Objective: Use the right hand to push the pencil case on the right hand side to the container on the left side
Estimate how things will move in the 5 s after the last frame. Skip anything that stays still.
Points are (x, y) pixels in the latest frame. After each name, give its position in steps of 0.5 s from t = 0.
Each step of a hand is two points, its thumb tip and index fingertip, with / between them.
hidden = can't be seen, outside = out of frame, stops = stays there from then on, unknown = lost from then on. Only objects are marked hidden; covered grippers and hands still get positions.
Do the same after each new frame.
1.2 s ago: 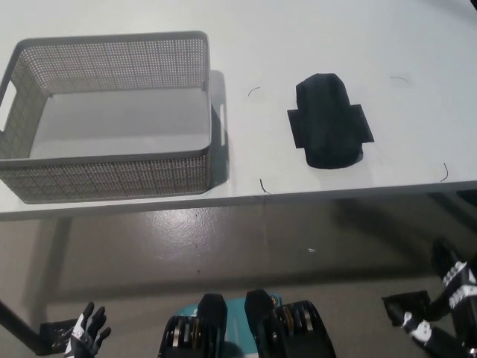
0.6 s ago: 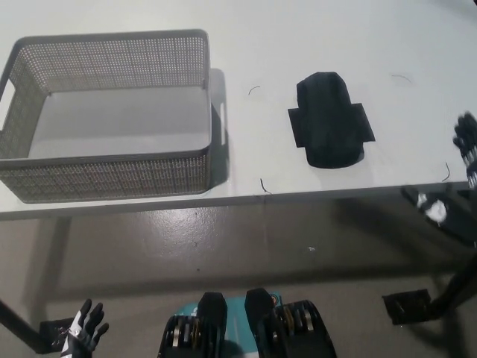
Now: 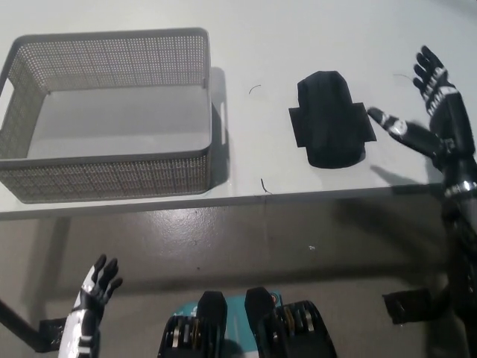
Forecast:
black pencil case: (330, 120) (330, 120) (330, 120) (325, 120) (298, 125) (261, 133) (237, 138) (240, 139) stops
left robot hand: (103, 256) (111, 252) (113, 260) (115, 256) (115, 255) (116, 250) (116, 243) (116, 241) (116, 240) (116, 239) (103, 229)
right robot hand: (370, 110)/(424, 47) (344, 78)/(388, 36) (326, 66)/(366, 37) (303, 85)/(338, 60) (278, 94)/(311, 69) (243, 97)/(275, 74) (216, 95)/(248, 77) (211, 92)/(248, 71) (232, 70)/(274, 36) (262, 60)/(308, 10) (315, 160)/(364, 96)

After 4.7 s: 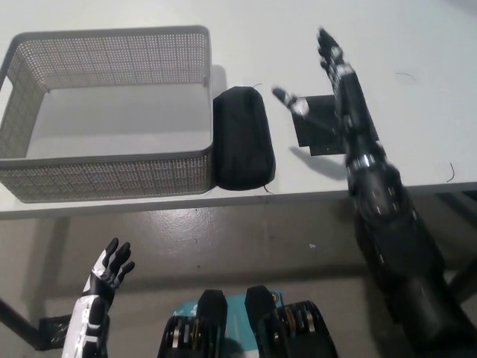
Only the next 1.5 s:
left robot hand: (116, 239) (94, 223) (72, 211) (65, 209)
right robot hand: (274, 90)/(321, 29) (342, 207)/(393, 140) (378, 262)/(429, 195) (384, 273)/(434, 206)

